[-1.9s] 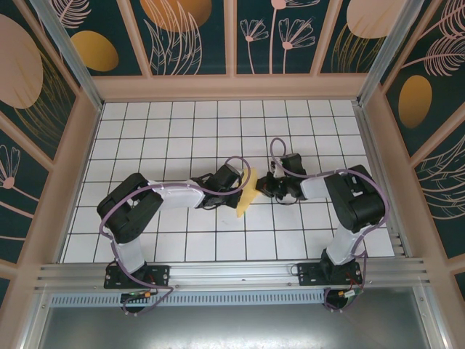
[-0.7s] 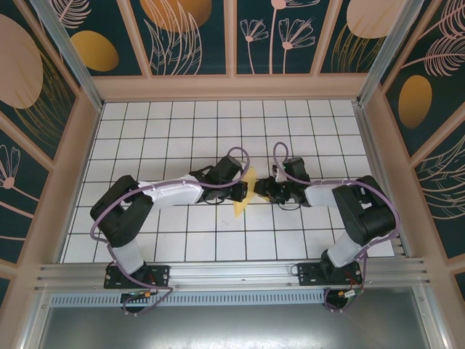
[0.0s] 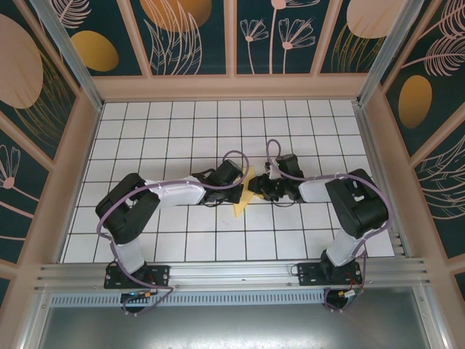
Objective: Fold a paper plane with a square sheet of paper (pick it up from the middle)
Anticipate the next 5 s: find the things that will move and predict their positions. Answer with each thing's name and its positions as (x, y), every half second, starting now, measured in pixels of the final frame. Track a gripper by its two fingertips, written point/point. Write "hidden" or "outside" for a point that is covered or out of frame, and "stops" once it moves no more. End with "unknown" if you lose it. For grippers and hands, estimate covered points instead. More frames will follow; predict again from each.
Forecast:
yellow paper sheet: (248, 189) (244, 189) (241, 186) (238, 184) (239, 185) (239, 187) (239, 189) (240, 192) stops
robot's left gripper: (236, 193)/(237, 193) (230, 194)/(232, 194) (223, 199)/(231, 201) (220, 202)/(230, 205) (224, 200)/(228, 202) (226, 202)/(226, 202) (226, 207)/(227, 207) (227, 208)/(227, 209) stops
robot's right gripper: (247, 188)/(252, 191) (246, 191)/(246, 192) (238, 193)/(238, 193) (236, 186)/(236, 186) (234, 183)/(236, 185) (234, 182)/(239, 185) (247, 174)/(254, 177) (240, 195)/(242, 196) stops

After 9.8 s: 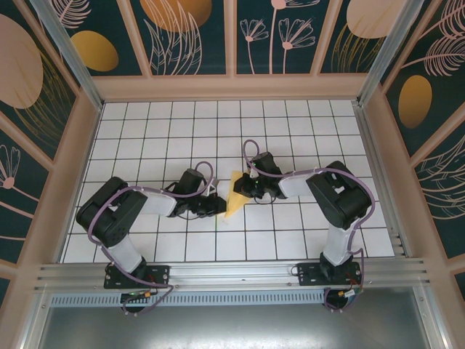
robot's left gripper: (226, 210)/(228, 209) (225, 210)/(226, 210) (222, 205)/(224, 204) (231, 201)/(232, 200) (232, 202)/(233, 202) (228, 207)/(230, 207) (225, 208)/(226, 208) (222, 203)/(224, 202) (232, 208)/(233, 208) (228, 212)/(229, 212) (221, 219)/(222, 218)

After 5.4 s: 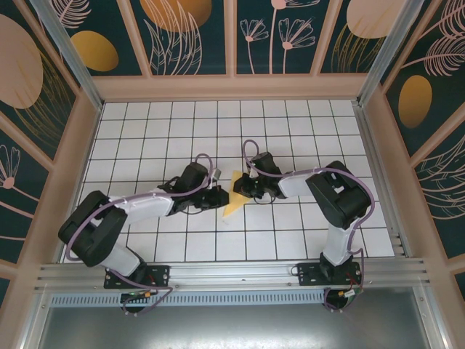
robot's right gripper: (234, 189)/(235, 190) (234, 189)/(235, 190) (238, 177)/(239, 178) (232, 191)/(233, 191) (239, 182)/(239, 182) (246, 172)/(246, 172) (255, 161)/(256, 162) (236, 186)/(236, 186) (237, 189)/(237, 189) (251, 168)/(251, 168) (246, 163)/(246, 163)

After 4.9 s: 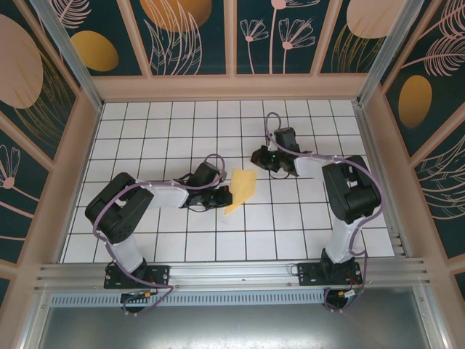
yellow paper sheet: (240, 189) (240, 189) (240, 189) (240, 189) (240, 189) (239, 190) (239, 190) (239, 190) (238, 192) (236, 195) (235, 197)
robot's left gripper: (230, 202)/(231, 202) (230, 202)/(231, 202) (232, 196)/(233, 196) (237, 199)/(238, 199) (231, 206)/(231, 206) (223, 216)/(224, 216) (225, 205)/(226, 205) (237, 197)/(238, 197) (224, 213)/(225, 213) (221, 202)/(223, 202) (226, 192)/(228, 192)
robot's right gripper: (251, 160)/(252, 160) (241, 184)/(241, 184) (241, 184)/(241, 184) (241, 184)/(241, 184) (241, 184)/(241, 184) (241, 184)/(241, 184) (240, 185)/(240, 185) (240, 185)/(240, 185) (240, 185)/(240, 185) (237, 188)/(237, 188) (236, 182)/(239, 182)

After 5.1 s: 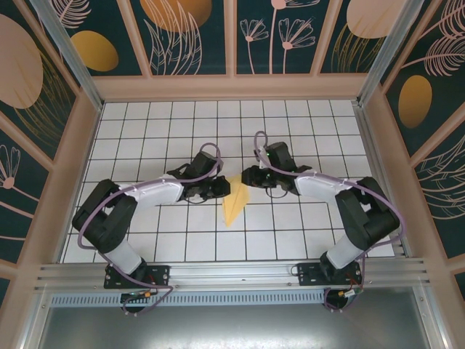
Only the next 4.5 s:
yellow paper sheet: (235, 198) (235, 198) (236, 198) (236, 198) (236, 198) (236, 198) (235, 198) (233, 197) (238, 173) (257, 177)
robot's left gripper: (226, 191)/(229, 191) (224, 193)/(227, 193) (224, 196)/(226, 196) (224, 196)/(227, 196) (224, 197)/(226, 196) (225, 197)/(227, 196) (225, 197)/(227, 196) (224, 197)/(226, 197) (208, 179)/(211, 178) (181, 177)/(187, 174)
robot's right gripper: (242, 179)/(245, 179) (245, 190)/(249, 193) (244, 194)/(249, 197) (246, 194)/(252, 197) (244, 195)/(249, 198) (240, 188)/(247, 192) (236, 187)/(241, 190) (233, 189)/(235, 190) (239, 167)/(240, 167) (254, 162)/(254, 162)

